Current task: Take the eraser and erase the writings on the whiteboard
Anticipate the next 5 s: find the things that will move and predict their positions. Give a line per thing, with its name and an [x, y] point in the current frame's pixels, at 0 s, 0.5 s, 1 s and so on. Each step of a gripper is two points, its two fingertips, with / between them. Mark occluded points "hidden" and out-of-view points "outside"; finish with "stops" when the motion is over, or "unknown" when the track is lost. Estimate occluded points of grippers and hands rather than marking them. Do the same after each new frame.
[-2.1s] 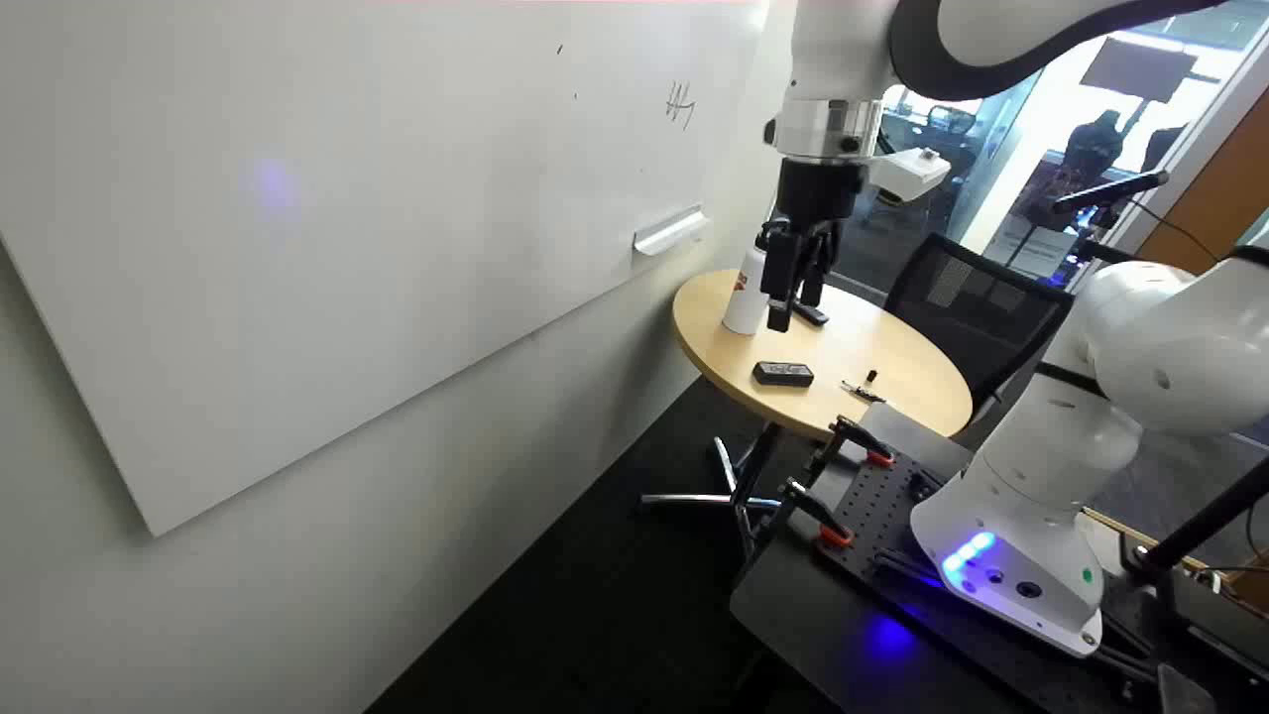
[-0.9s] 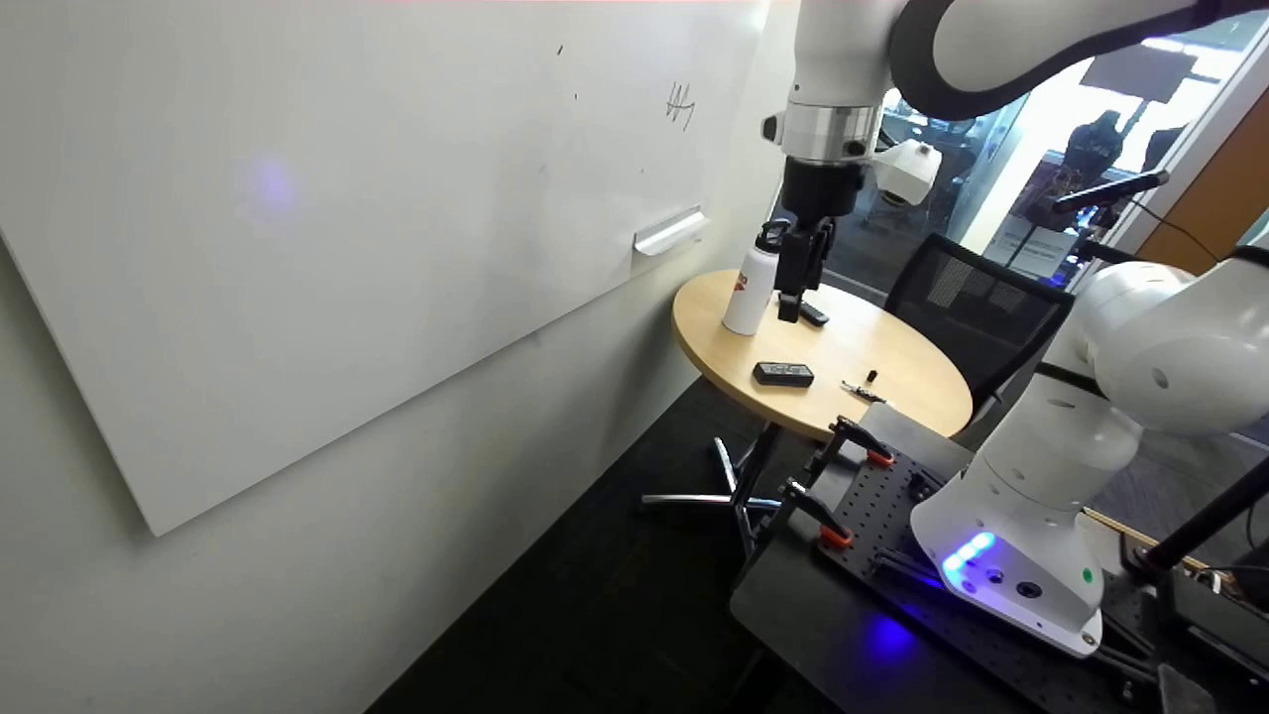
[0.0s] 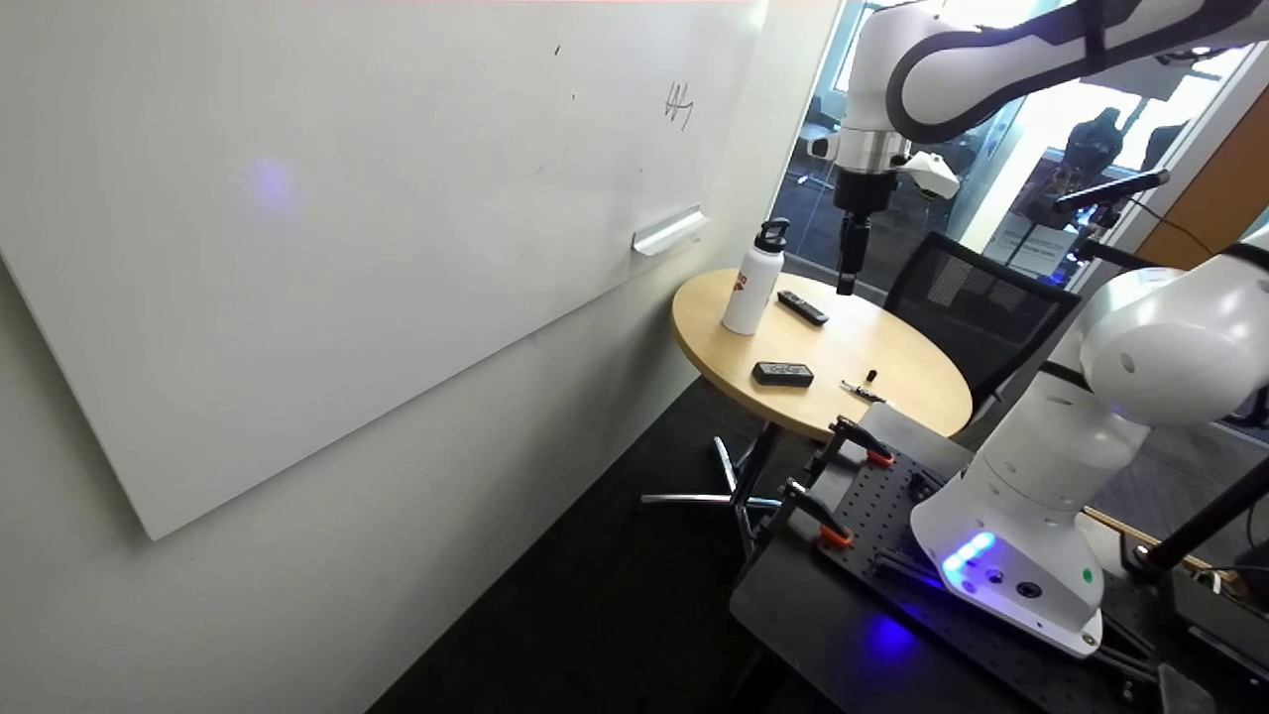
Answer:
gripper: [841, 270]/[842, 292] [840, 251]/[847, 279] [838, 281]/[853, 305] [834, 284]/[849, 307] [820, 300]/[833, 323] [801, 322]/[812, 346] [798, 330]/[811, 353] [793, 334]/[805, 357] [784, 342]/[797, 366] [783, 349]/[795, 374] [782, 353]/[795, 378]

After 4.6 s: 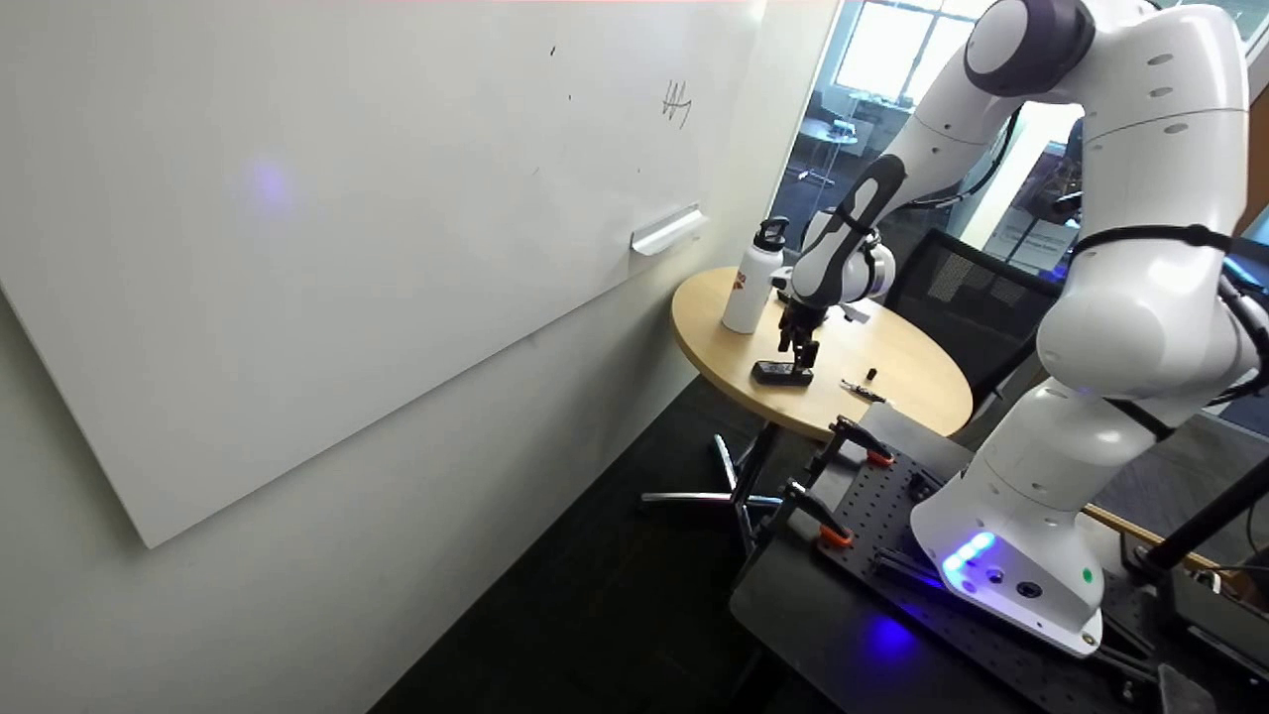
black whiteboard eraser: [783, 373] [783, 373] [782, 370] [780, 365] [778, 360] [780, 336] [785, 304] [778, 291] [763, 254] [743, 189] [726, 129]
gripper: [783, 351]/[796, 375] [781, 353]/[794, 378] [779, 354]/[791, 378] [777, 362]/[785, 379] [775, 359]/[782, 373] [774, 325]/[779, 341] [776, 291]/[780, 309] [790, 291]/[794, 309] [753, 247]/[755, 268] [725, 160]/[728, 185] [724, 121]/[726, 148]

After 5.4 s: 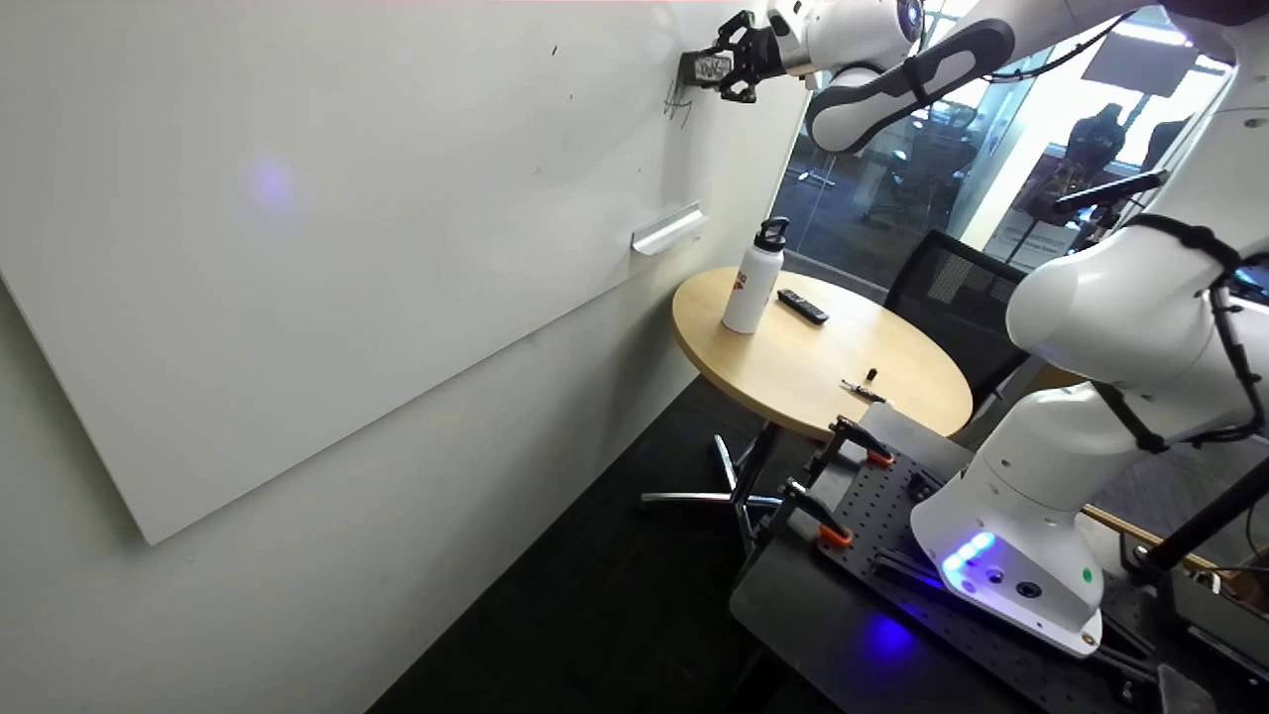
black whiteboard eraser: [710, 69] [698, 93] [692, 121] [700, 105] [707, 92] [703, 94] [699, 97] [670, 122] [640, 139] [648, 137] [670, 130]
gripper: [704, 53]/[706, 82] [691, 77]/[695, 105] [685, 105]/[690, 131] [699, 84]/[701, 111] [704, 74]/[705, 101] [708, 77]/[708, 104] [697, 80]/[699, 107] [664, 102]/[668, 131] [624, 126]/[631, 155] [645, 81]/[651, 111] [658, 87]/[663, 115]

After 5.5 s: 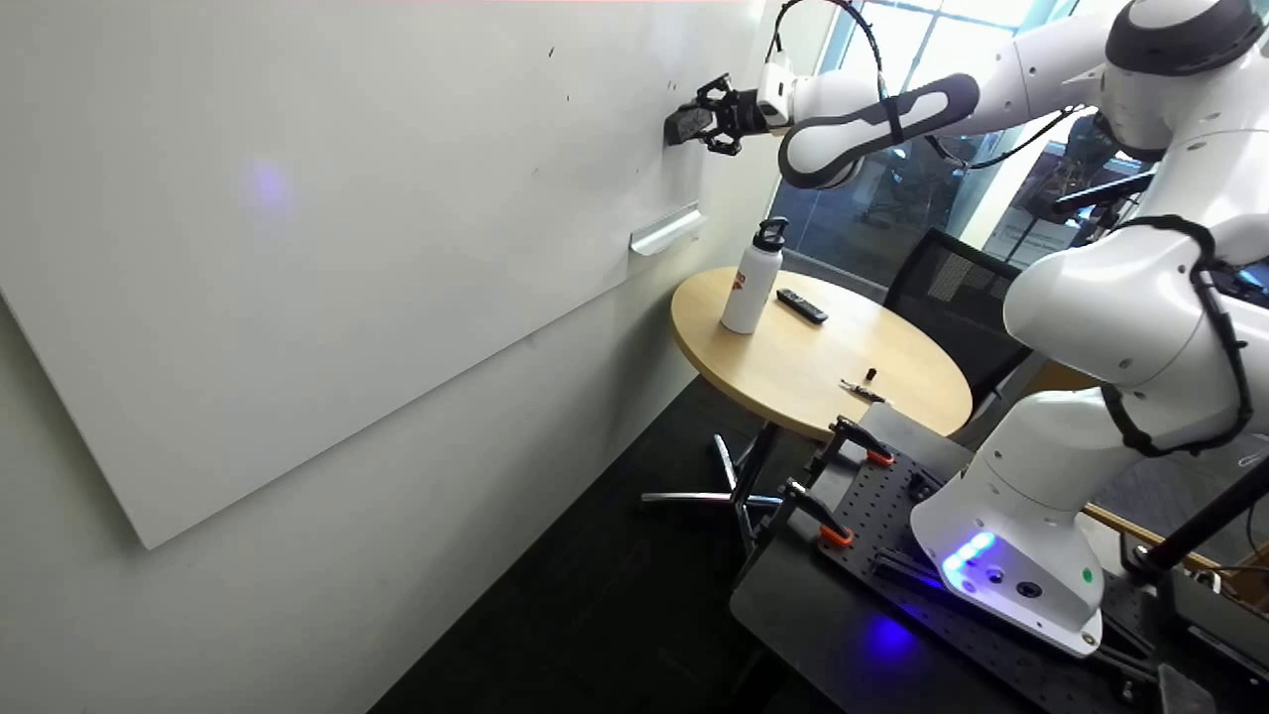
black whiteboard eraser: [690, 123] [691, 134] [670, 114] [655, 114] [675, 149] [722, 198] [735, 207] [765, 254] [792, 305] [795, 337] [789, 355]
gripper: [683, 107]/[688, 132] [684, 120]/[690, 144] [664, 95]/[669, 122] [646, 83]/[652, 114] [649, 141]/[663, 167] [706, 201]/[725, 220] [720, 203]/[741, 219] [751, 257]/[773, 270] [780, 301]/[799, 315] [794, 337]/[811, 351] [782, 359]/[797, 373]

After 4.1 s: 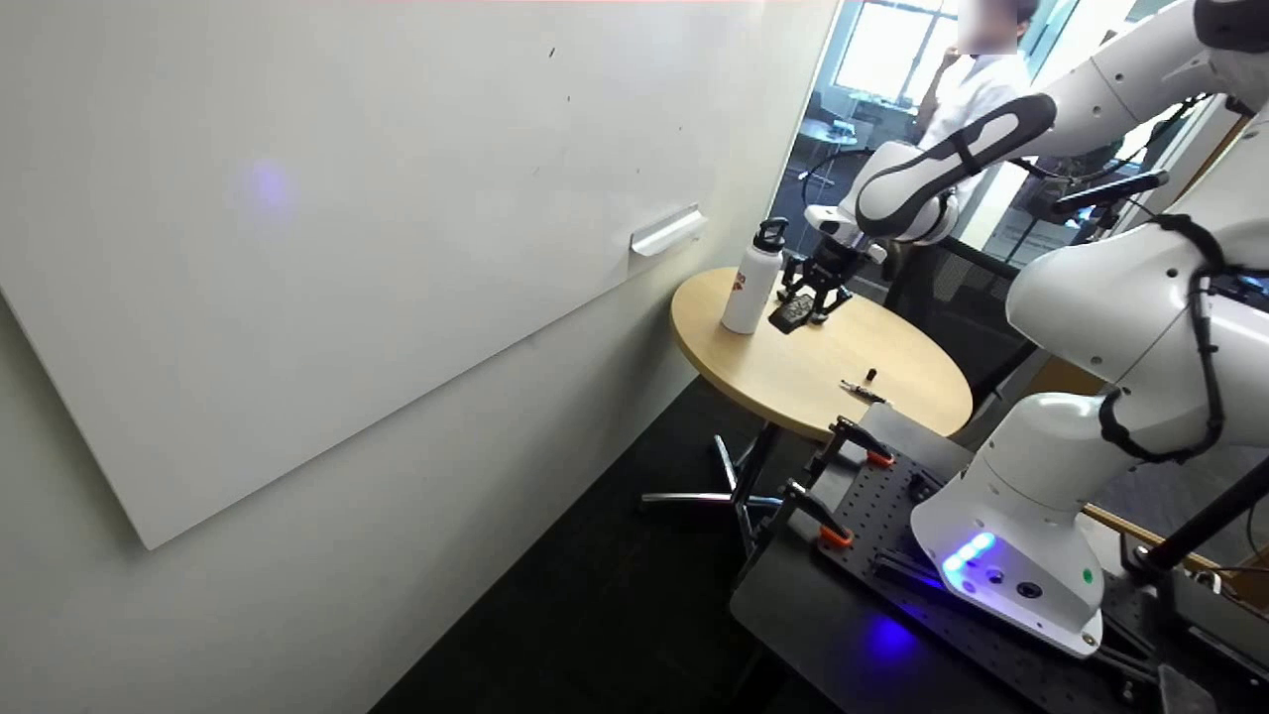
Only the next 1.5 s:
black whiteboard eraser: [795, 311] [795, 341] [788, 356] [777, 363]
gripper: [784, 307]/[802, 321] [792, 340]/[809, 354] [781, 359]/[797, 373] [751, 321]/[783, 345]

